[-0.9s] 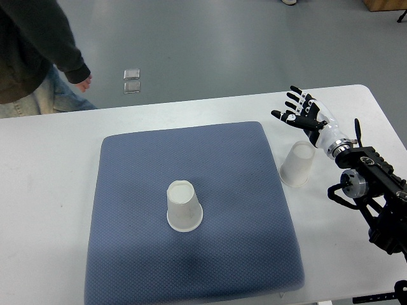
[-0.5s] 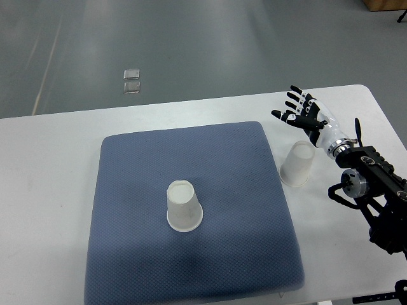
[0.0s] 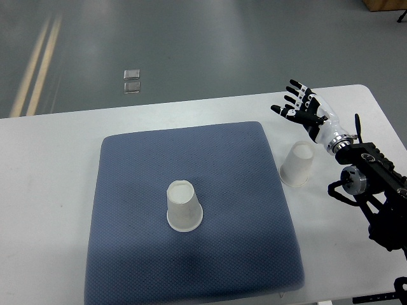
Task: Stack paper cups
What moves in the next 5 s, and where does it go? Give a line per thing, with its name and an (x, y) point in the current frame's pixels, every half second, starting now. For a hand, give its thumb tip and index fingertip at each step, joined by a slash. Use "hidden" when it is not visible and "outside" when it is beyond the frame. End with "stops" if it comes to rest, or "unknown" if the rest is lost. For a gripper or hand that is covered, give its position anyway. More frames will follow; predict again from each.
white paper cup: (297, 165) (297, 165) (297, 165) (297, 165) (297, 165) (297, 165) (297, 164) (296, 163) (296, 160) (262, 115) (207, 135)
white and black robot hand (right): (272, 107)/(291, 81) (263, 105)/(279, 76) (259, 97)/(273, 66) (273, 89)/(278, 48) (299, 133)/(276, 82) (309, 166)/(274, 126) (312, 168)/(279, 134) (310, 164)/(284, 141) (308, 158)/(286, 141) (279, 111)/(254, 92) (226, 128)/(192, 113)

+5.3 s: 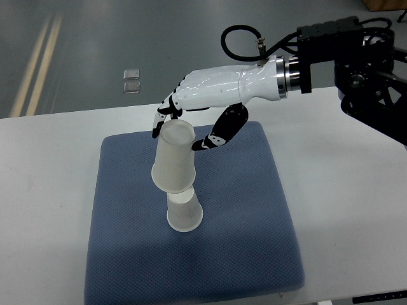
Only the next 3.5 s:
white paper cup: (174, 157) (182, 173) (178, 175) (176, 179) (179, 187) (183, 200) stops
white and black robot hand (right): (193, 147)/(154, 137) (196, 164)/(159, 157) (193, 166)/(155, 160) (190, 170)/(152, 164) (193, 175)/(150, 167) (200, 181)/(143, 167) (207, 150)/(161, 115) (234, 107)/(231, 67)

